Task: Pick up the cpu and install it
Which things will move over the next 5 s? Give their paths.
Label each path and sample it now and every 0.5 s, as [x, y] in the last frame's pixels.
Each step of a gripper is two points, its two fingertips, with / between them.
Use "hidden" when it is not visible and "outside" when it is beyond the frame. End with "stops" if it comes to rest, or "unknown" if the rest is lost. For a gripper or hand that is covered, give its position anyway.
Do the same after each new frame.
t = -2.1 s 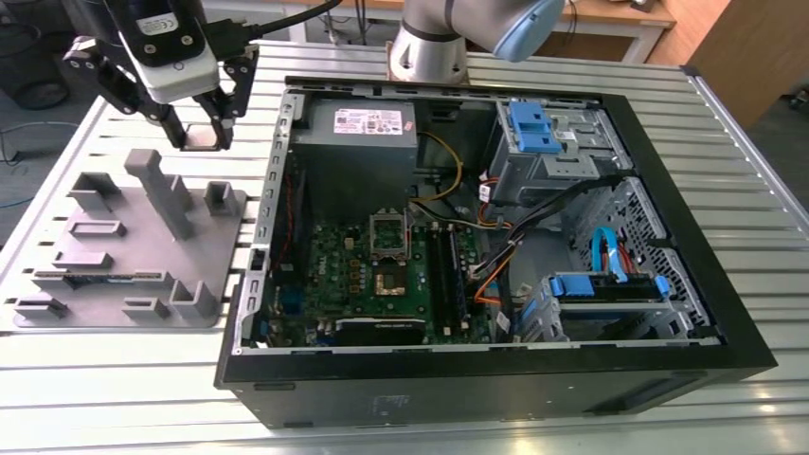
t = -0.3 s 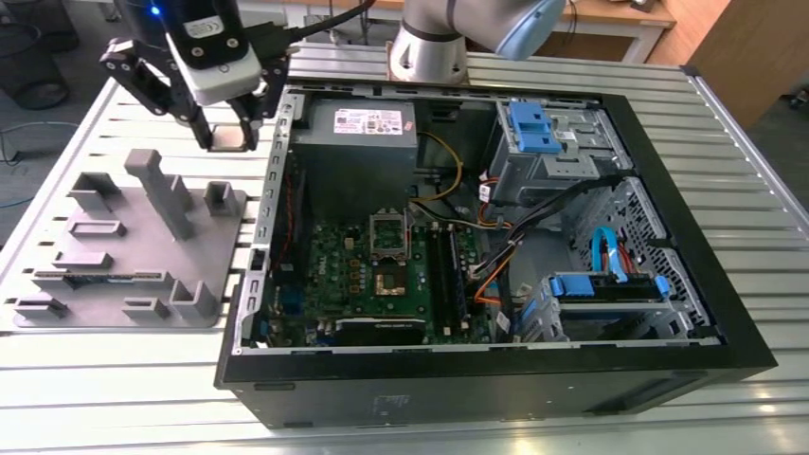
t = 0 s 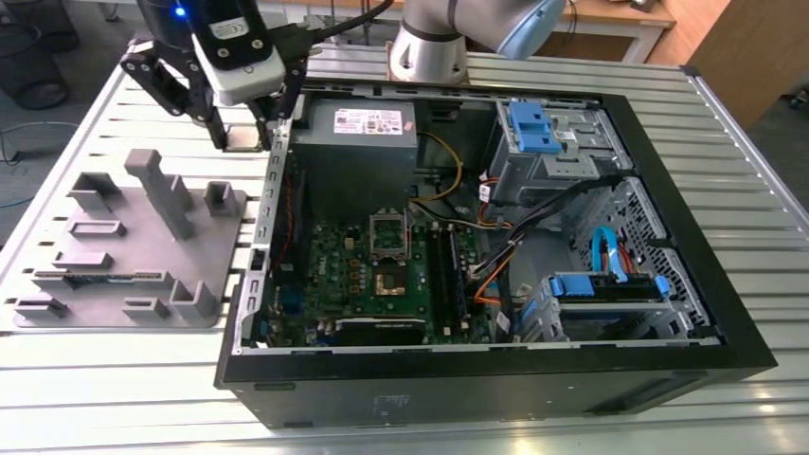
square silver CPU chip: [243, 138] [273, 139] [298, 139] [319, 139] [329, 139] [339, 139] [349, 139] [358, 140] [359, 143] [360, 147] [364, 153]
gripper: [263, 162]/[224, 163] [296, 161]/[257, 162] [317, 160]/[278, 161] [338, 159]/[299, 160] [358, 158]/[320, 159] [373, 158]/[335, 158] [378, 157]/[340, 158] [378, 157]/[340, 158] [379, 160]/[341, 160] [380, 164]/[343, 165] [384, 170]/[347, 171]

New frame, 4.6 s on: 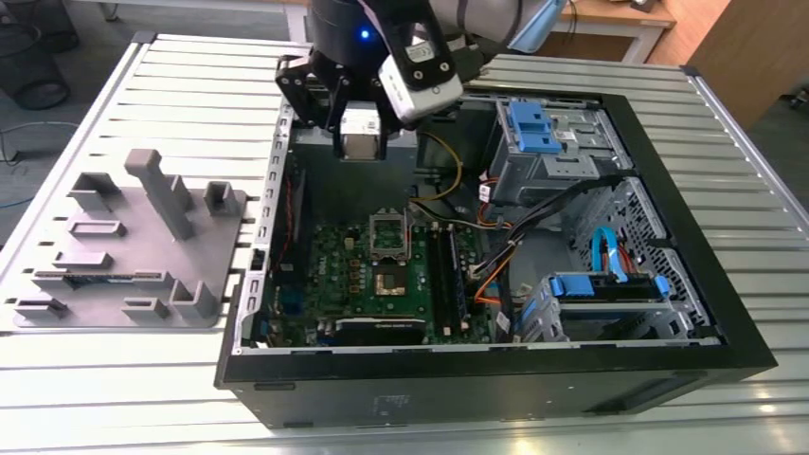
square silver CPU chip: [360, 148] [365, 154] [371, 161] [373, 167] [376, 173] [377, 181] [380, 187] [384, 192] [385, 195] stops
gripper: [381, 165]/[343, 166] [385, 171]/[348, 172] [391, 178]/[354, 178] [396, 183]/[360, 184] [398, 190]/[361, 190] [398, 197]/[362, 198] [402, 203]/[366, 204] [407, 208]/[372, 209] [409, 215]/[373, 216] stops

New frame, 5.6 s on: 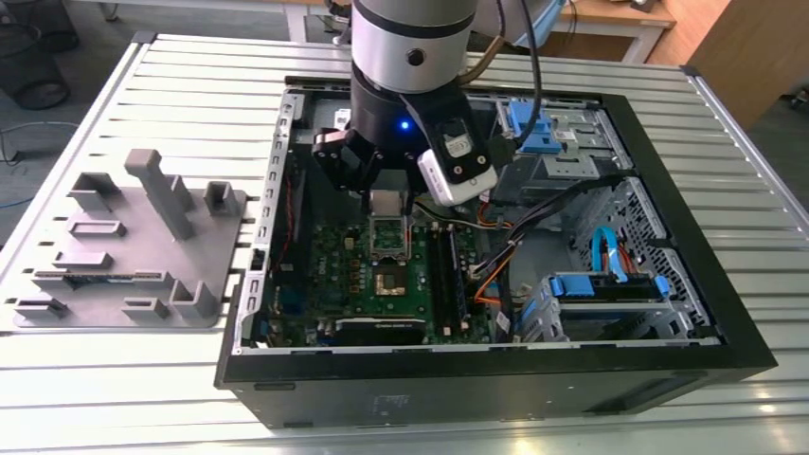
square silver CPU chip: [386, 203] [386, 205] [386, 206] [386, 208] [386, 210] [386, 212] [386, 215] [386, 219] stops
gripper: [410, 221]/[373, 222] [410, 222]/[373, 223] [410, 223]/[374, 224] [409, 225]/[374, 226] [409, 228]/[374, 229] [409, 231]/[374, 232] [409, 233]/[374, 234] [409, 237]/[374, 238] [408, 240]/[374, 241] stops

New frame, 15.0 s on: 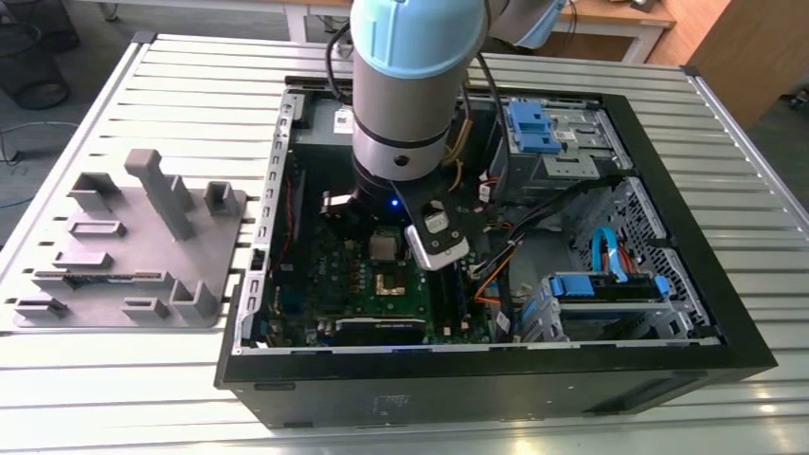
square silver CPU chip: [383, 249] [383, 250] [383, 251] [383, 252] [383, 253] [383, 254] [384, 258] [386, 263] [387, 267] [389, 272] [389, 275]
gripper: [407, 269]/[375, 269] [407, 270]/[375, 271] [407, 272]/[376, 272] [407, 273]/[376, 273] [407, 273]/[376, 273] [407, 274]/[376, 274] [408, 278]/[376, 278] [411, 283]/[379, 283] [414, 288]/[382, 288] [415, 295]/[383, 295] [415, 297]/[383, 297]

